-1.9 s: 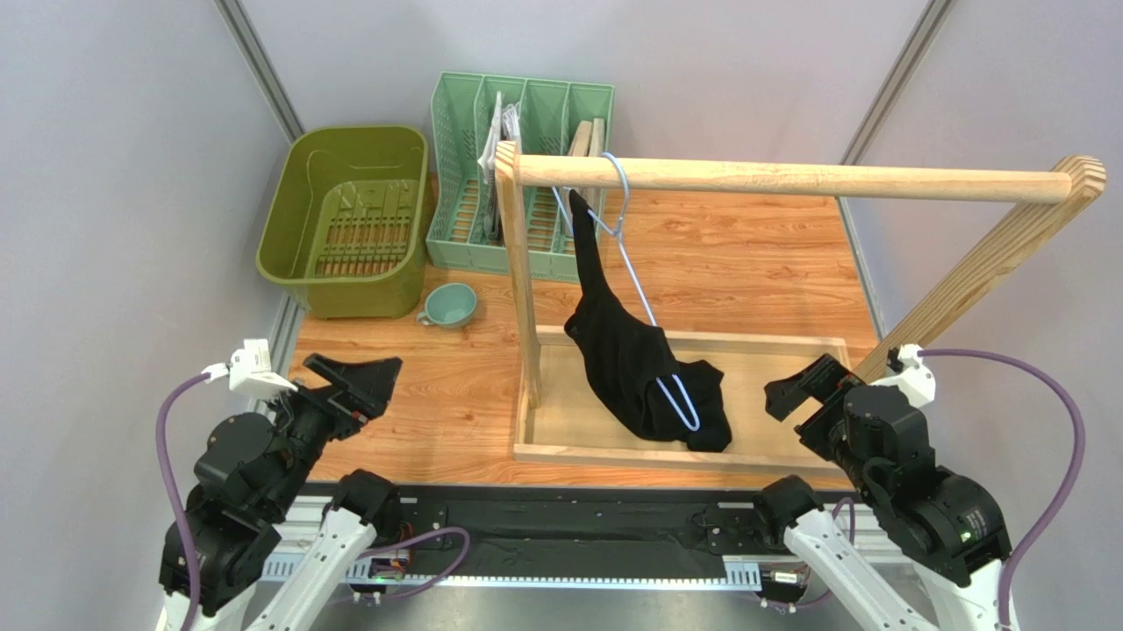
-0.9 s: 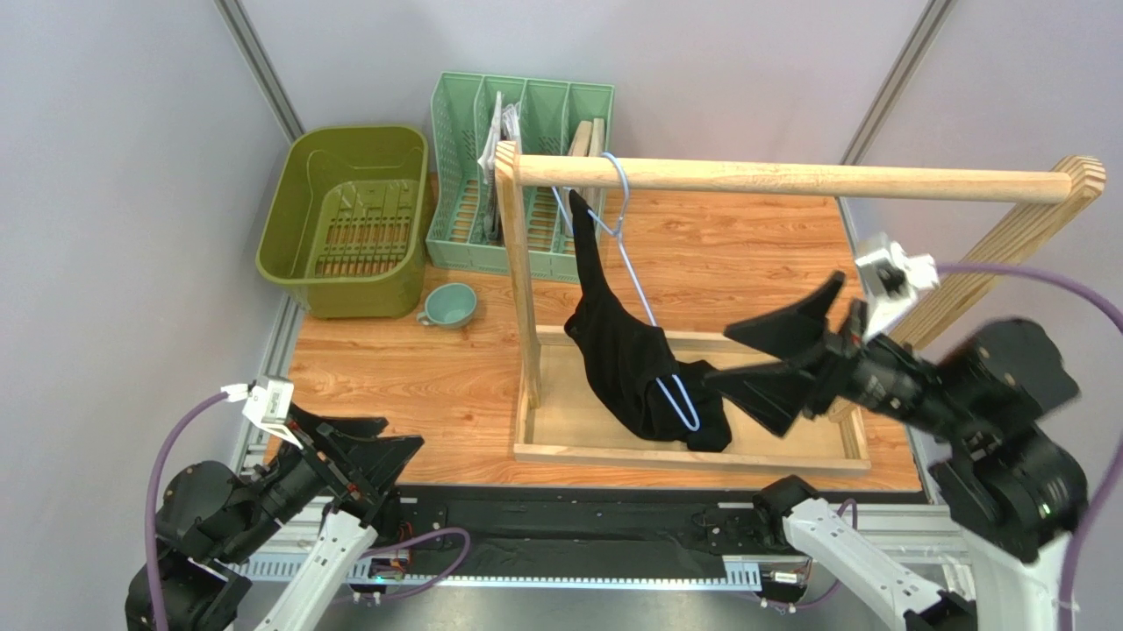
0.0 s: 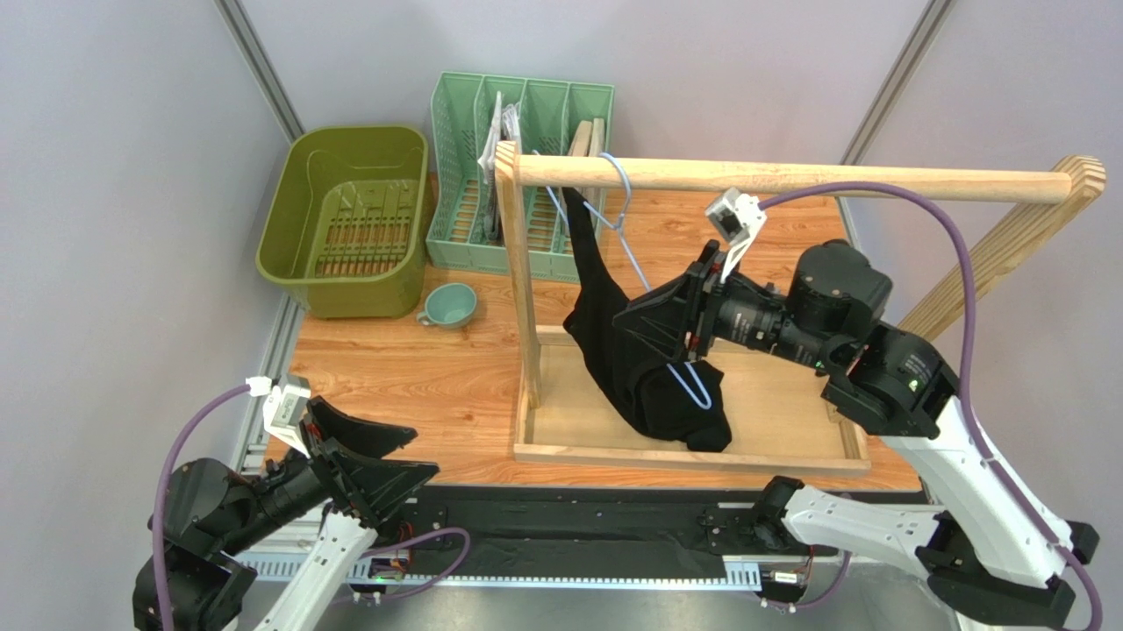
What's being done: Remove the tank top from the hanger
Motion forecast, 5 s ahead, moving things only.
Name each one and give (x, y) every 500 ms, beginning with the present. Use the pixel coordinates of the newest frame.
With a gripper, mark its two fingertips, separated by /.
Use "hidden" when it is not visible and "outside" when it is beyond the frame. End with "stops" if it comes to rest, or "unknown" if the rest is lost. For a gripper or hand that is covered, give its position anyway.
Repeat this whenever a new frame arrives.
black tank top: (637, 354) (635, 355) (633, 356) (638, 355) (644, 352) (661, 360) (679, 389) (677, 400) (680, 401) (690, 407) (698, 411)
light blue wire hanger: (628, 277) (624, 281) (623, 282) (628, 280) (640, 272) (675, 296) (700, 342) (697, 360) (711, 363) (745, 390) (778, 402)
left gripper: (416, 433)/(439, 468) (427, 424)/(444, 464) (453, 401)/(465, 435) (479, 371)/(485, 399) (531, 378)/(542, 410) (567, 345)/(591, 384) (625, 315)/(646, 335) (626, 284)/(649, 315) (626, 292)/(639, 309) (615, 300)/(622, 310) (602, 302)/(607, 313)
right gripper: (618, 314)/(614, 323) (661, 290)/(634, 314) (650, 280)/(633, 308) (635, 287)/(633, 296) (644, 282)/(641, 289) (686, 314)/(682, 321) (712, 361)/(709, 368) (708, 377)/(705, 384) (723, 385)/(719, 392) (756, 418)/(753, 426) (802, 449)/(799, 458)

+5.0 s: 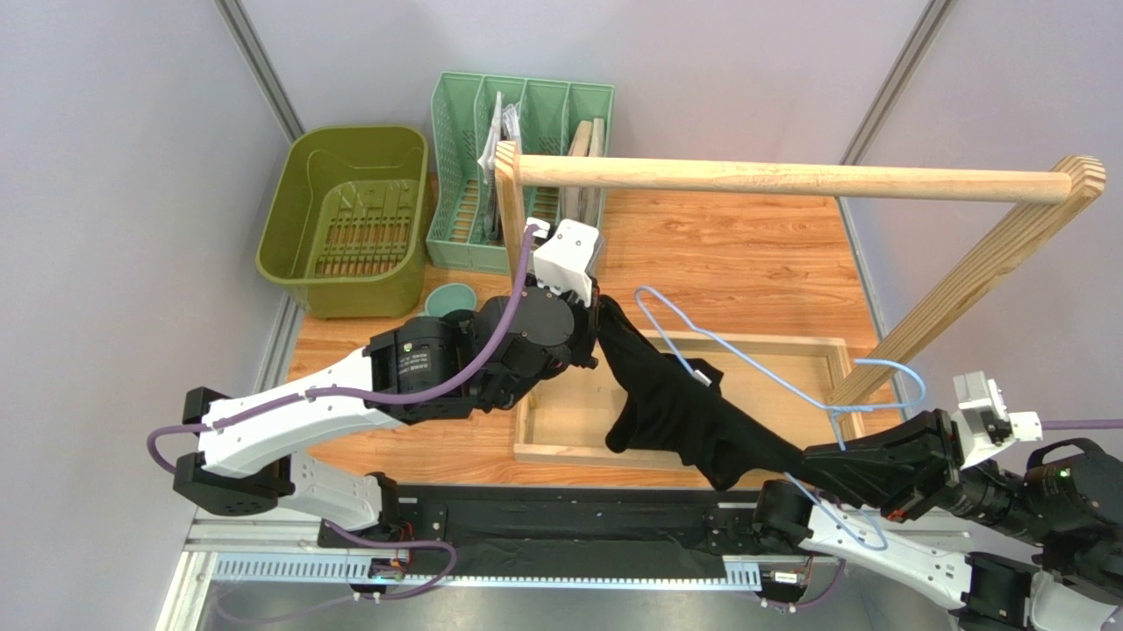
black tank top: (698, 410) (683, 429) (669, 436) (662, 437) stops
light blue wire hanger: (779, 403) (746, 367) (728, 333) (714, 290) (705, 248) (702, 283) (708, 387) (765, 393) (791, 322) (781, 278) (792, 297)
left gripper: (602, 301)/(607, 312) (607, 331)/(611, 342) (612, 354)/(614, 364) (614, 365)/(616, 376) (608, 364)/(610, 375) (606, 358)/(608, 369) (609, 356)/(611, 366) (610, 356)/(612, 366) stops
right gripper: (804, 450)/(800, 459) (759, 406)/(755, 413) (723, 361)/(721, 368) (699, 311)/(696, 319) (689, 259)/(685, 268) (690, 292)/(687, 300) (704, 402)/(703, 408) (758, 418)/(755, 424) (781, 352)/(777, 359) (764, 292)/(761, 299) (754, 295)/(750, 302)

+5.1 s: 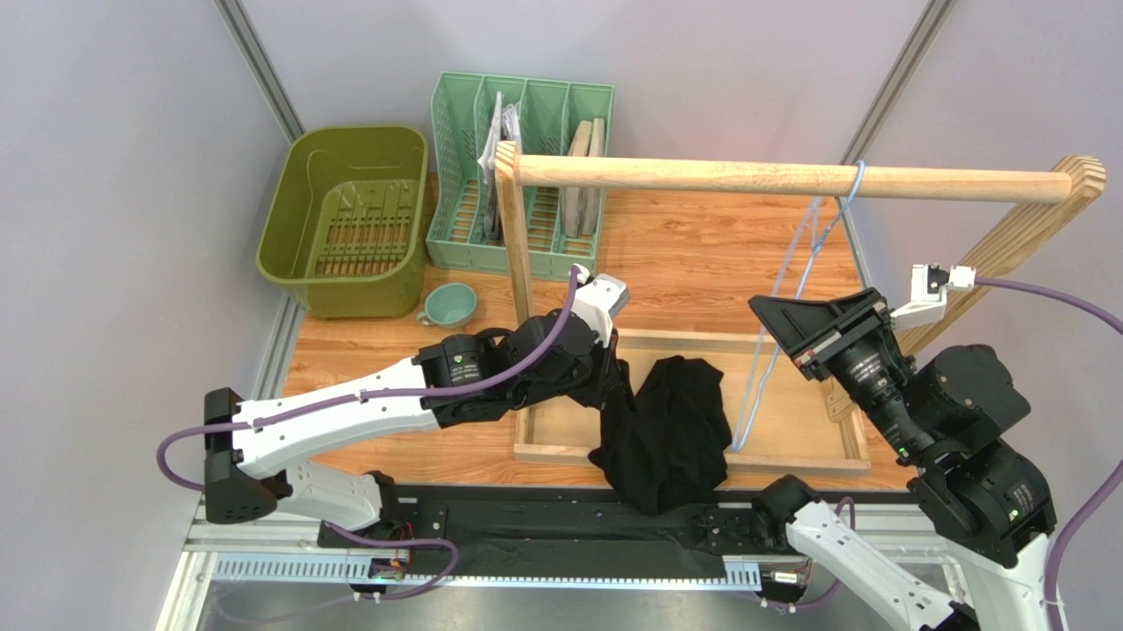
black tank top: (660, 436) (662, 440) (662, 440) (662, 440) (662, 440) (660, 440) (638, 445) (569, 469) (472, 420) (400, 240) (371, 165)
light blue wire hanger: (793, 300) (783, 272) (811, 291) (795, 276) (824, 277) (814, 277) (818, 276) (812, 272) stops
left gripper: (618, 361)/(619, 372) (637, 368)/(635, 385) (690, 372)/(670, 415) (716, 373)/(690, 426) (724, 378)/(705, 432) (698, 391)/(685, 417) (643, 414)/(632, 428) (554, 441)/(545, 453) (446, 364)/(442, 378) (388, 186)/(390, 199) (367, 114)/(371, 127)
right gripper: (753, 296)/(749, 303) (779, 345)/(801, 399) (831, 381)/(853, 447) (833, 397)/(856, 464) (824, 407)/(845, 472) (817, 411)/(839, 475) (811, 410)/(833, 472) (796, 410)/(817, 468) (785, 410)/(806, 466) (773, 409)/(797, 463) (762, 410)/(788, 461)

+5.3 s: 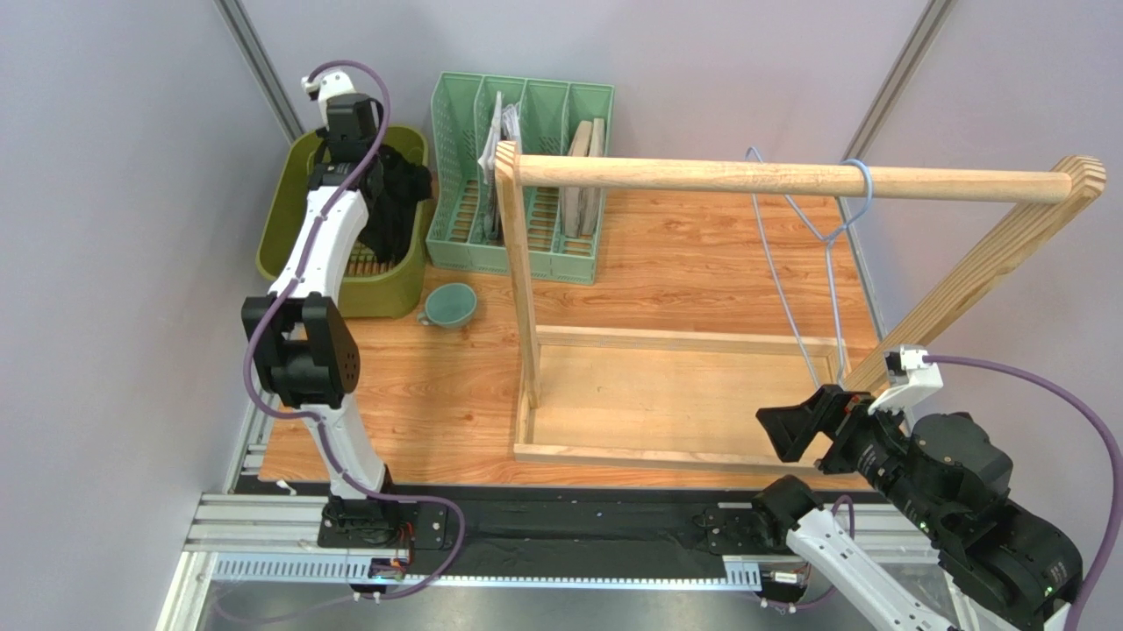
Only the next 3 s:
black tank top: (386, 202) (354, 240) (345, 248) stops
light blue wire hanger: (811, 268) (809, 266) (807, 262) (799, 238) (788, 228) (782, 230) (777, 231)
wooden clothes rack: (793, 310) (793, 310) (793, 310) (793, 310) (775, 321) stops
left gripper: (381, 154)/(382, 168) (355, 183)/(336, 202) (364, 188)/(332, 219) (495, 227)/(469, 255) (511, 318)/(485, 354) (505, 371)/(472, 410) (509, 405)/(470, 443)
right gripper: (756, 412)/(783, 461) (753, 416)/(781, 465) (746, 418)/(776, 465) (713, 404)/(741, 444) (644, 387)/(677, 419) (628, 393)/(666, 426) (626, 401)/(667, 436)

